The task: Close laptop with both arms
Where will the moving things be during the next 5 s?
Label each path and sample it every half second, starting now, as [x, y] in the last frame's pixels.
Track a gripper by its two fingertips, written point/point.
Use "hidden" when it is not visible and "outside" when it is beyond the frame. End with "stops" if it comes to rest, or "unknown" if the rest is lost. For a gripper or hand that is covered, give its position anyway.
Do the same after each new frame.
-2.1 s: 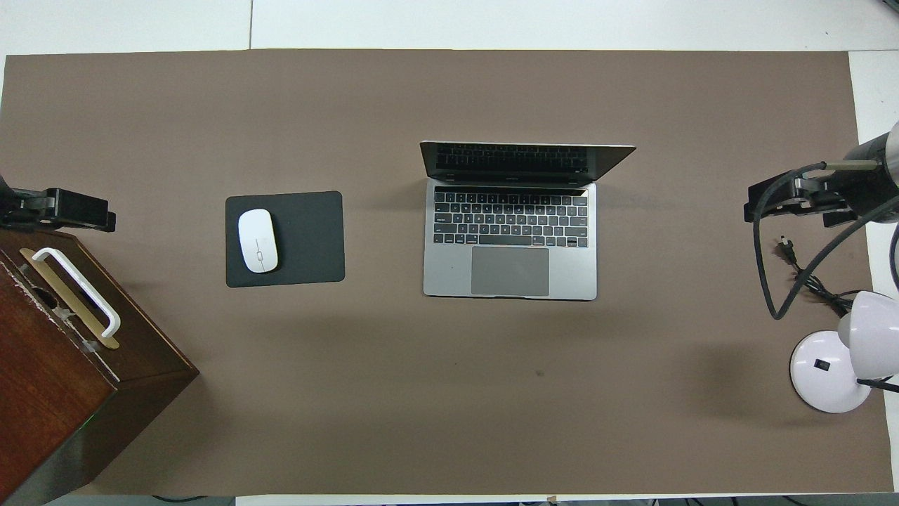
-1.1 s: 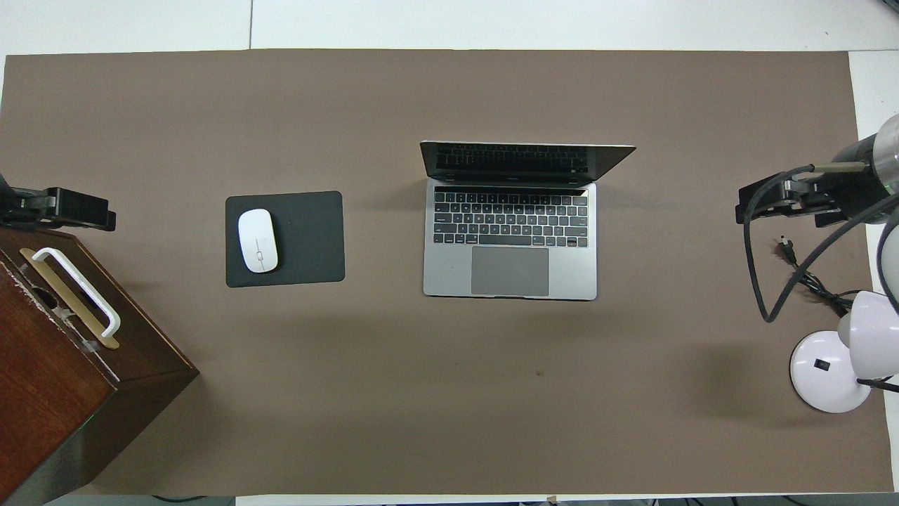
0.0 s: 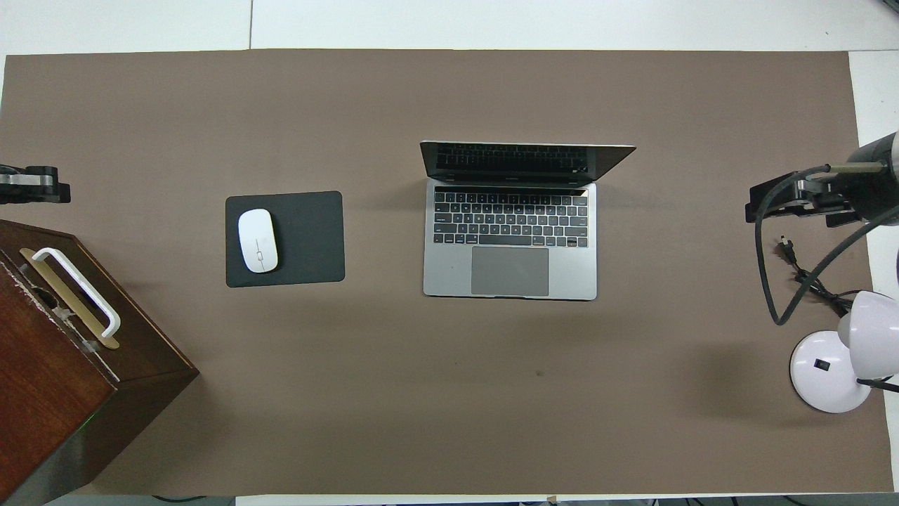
robot's left gripper: [59, 191]/[58, 191] [128, 206]/[128, 206] [238, 232]/[238, 232] [331, 238]/[331, 238] [407, 267]/[406, 267] [428, 264]/[428, 264] [436, 260]/[435, 260] stops
robot's right gripper: [826, 218]/[751, 213] [812, 201]/[738, 197] [753, 173]/[688, 168] [695, 158]/[663, 157] [632, 121]/[632, 121] [612, 103]/[611, 103] [587, 111]/[586, 112] [584, 112]/[583, 112] [575, 121]/[575, 121] [557, 149]/[556, 149] [547, 178]/[547, 178]

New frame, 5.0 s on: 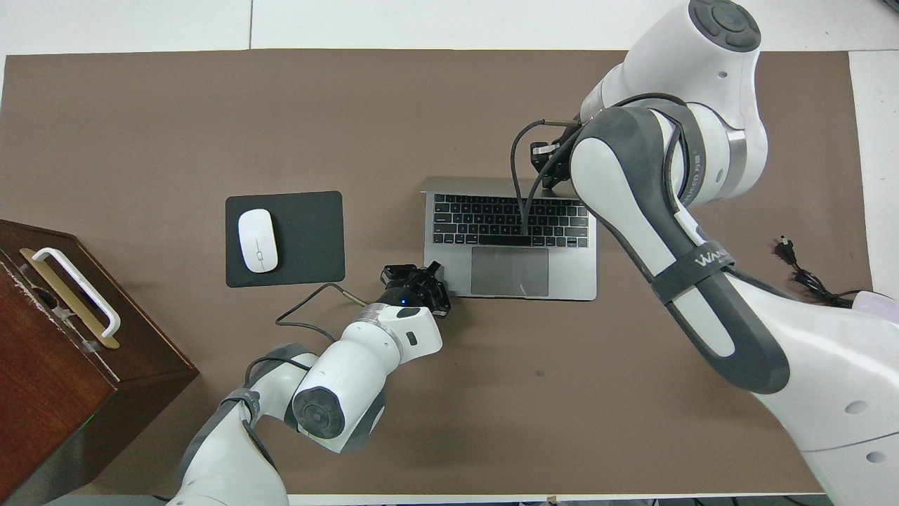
robot's left gripper: [436, 263]/[435, 262] [436, 263]/[435, 263] [436, 263]/[435, 263] [436, 263]/[435, 263] [436, 263]/[435, 263] [436, 263]/[435, 263] [436, 263]/[435, 263] [436, 263]/[435, 263] [436, 263]/[435, 262] [423, 266]/[423, 266] [388, 291]/[388, 290]
robot's right gripper: [546, 181]/[546, 181] [547, 206]/[546, 206] [548, 217]/[547, 217] [546, 220]/[545, 220] [542, 222]/[541, 222] [538, 228]/[538, 228] [536, 228]/[535, 228] [536, 222]/[535, 222] [573, 213]/[565, 212] [646, 213]/[586, 212] [689, 216]/[621, 213]

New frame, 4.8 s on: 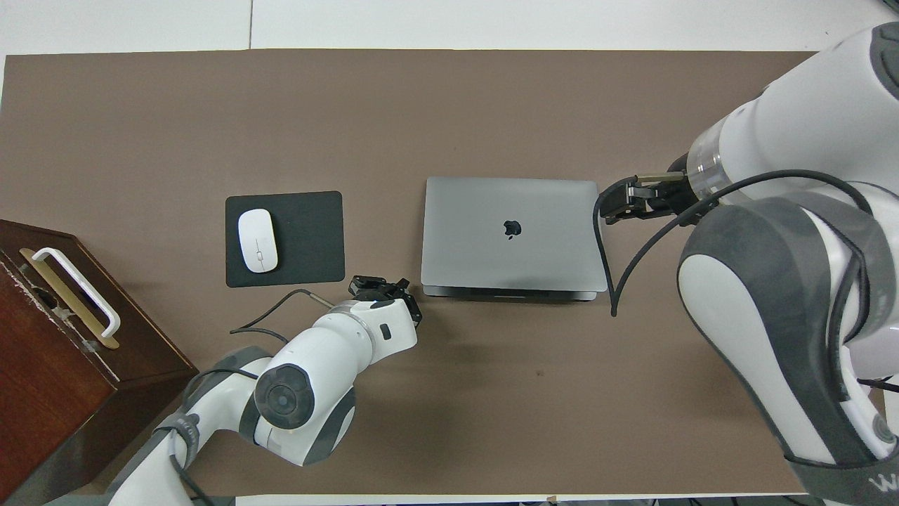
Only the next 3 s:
robot's left gripper: [404, 281]/[404, 281] [329, 305]/[329, 305] [200, 298]/[184, 294] [109, 280]/[34, 276] [71, 234]/outside [92, 221]/[18, 229] [88, 228]/[13, 236]
robot's right gripper: [678, 217]/[611, 215] [715, 216]/[643, 216] [753, 212]/[680, 217] [768, 210]/[695, 217] [786, 206]/[712, 216] [797, 206]/[723, 214] [805, 207]/[732, 211]

